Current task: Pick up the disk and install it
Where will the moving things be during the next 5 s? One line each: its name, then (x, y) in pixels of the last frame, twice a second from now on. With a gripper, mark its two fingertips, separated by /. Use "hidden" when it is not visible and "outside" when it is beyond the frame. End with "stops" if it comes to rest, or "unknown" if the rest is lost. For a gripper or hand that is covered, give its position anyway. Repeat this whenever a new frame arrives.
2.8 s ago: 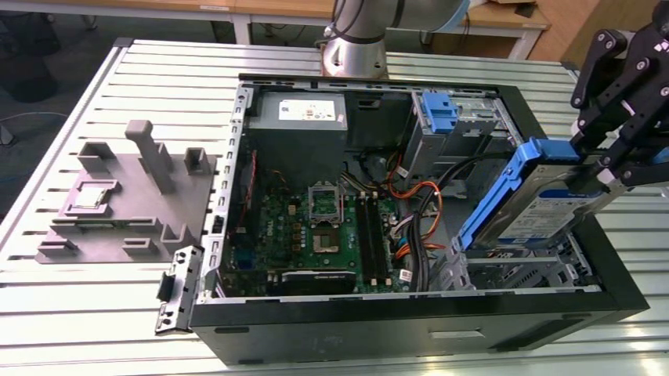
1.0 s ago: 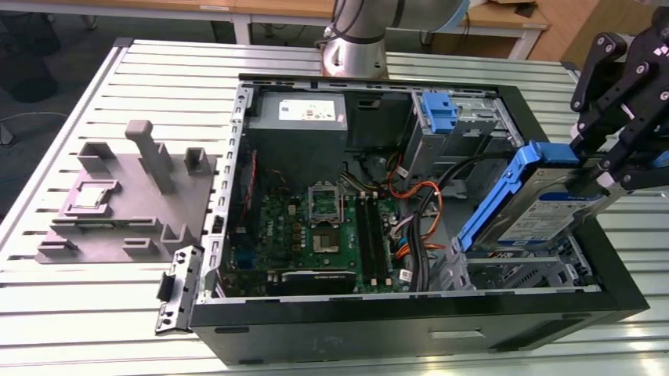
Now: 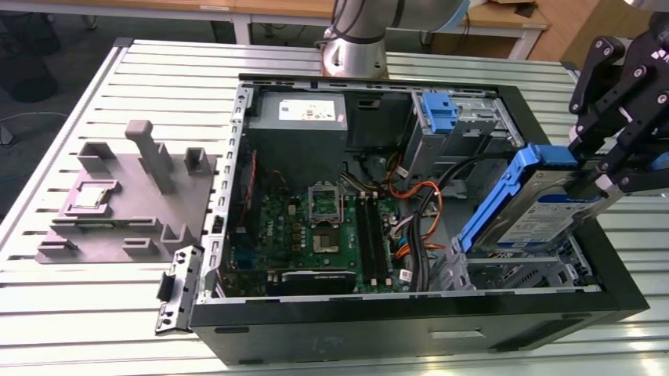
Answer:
hard disk in blue caddy: (541, 201) (541, 201) (540, 202) (538, 205) (536, 207) (533, 211) (531, 214) (529, 216) (527, 218) (525, 220) (521, 224)
gripper: (569, 165)/(582, 188) (568, 165)/(582, 188) (567, 167)/(580, 190) (565, 170)/(578, 192) (562, 173)/(574, 196) (559, 177)/(571, 199) (556, 180)/(567, 203) (553, 183)/(565, 206) (553, 183)/(565, 206) (550, 187)/(561, 209) (545, 193)/(556, 215)

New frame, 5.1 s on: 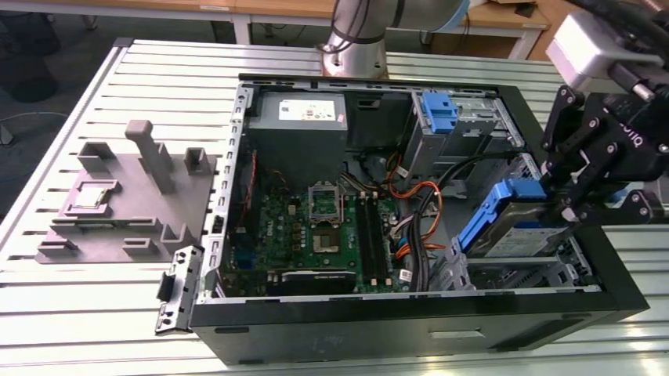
hard disk in blue caddy: (521, 225) (517, 229) (513, 232) (511, 236) (509, 238) (503, 245) (492, 260) stops
gripper: (544, 194)/(555, 216) (539, 199)/(549, 221) (535, 205)/(545, 226) (531, 209)/(541, 230) (529, 212)/(538, 233) (528, 212)/(538, 233) (528, 211)/(538, 234) (527, 206)/(541, 239) (525, 206)/(540, 239) (521, 203)/(535, 235) (518, 201)/(531, 232)

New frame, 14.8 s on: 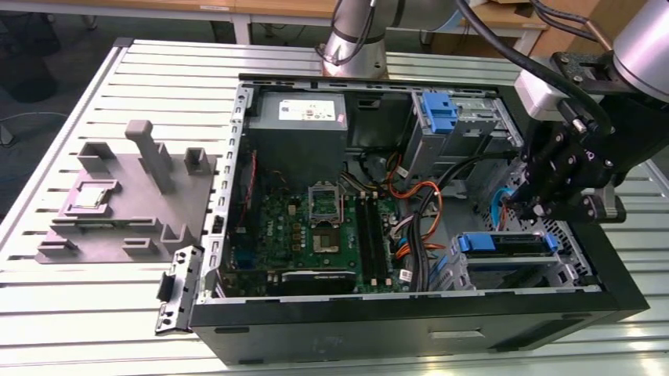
gripper: (524, 197)/(531, 214) (526, 203)/(528, 208) (526, 203)/(528, 208) (527, 205)/(529, 210) (529, 208)/(531, 213) (531, 210)/(533, 215) (529, 212)/(531, 217) (527, 214)/(529, 219) (527, 217)/(530, 222) stops

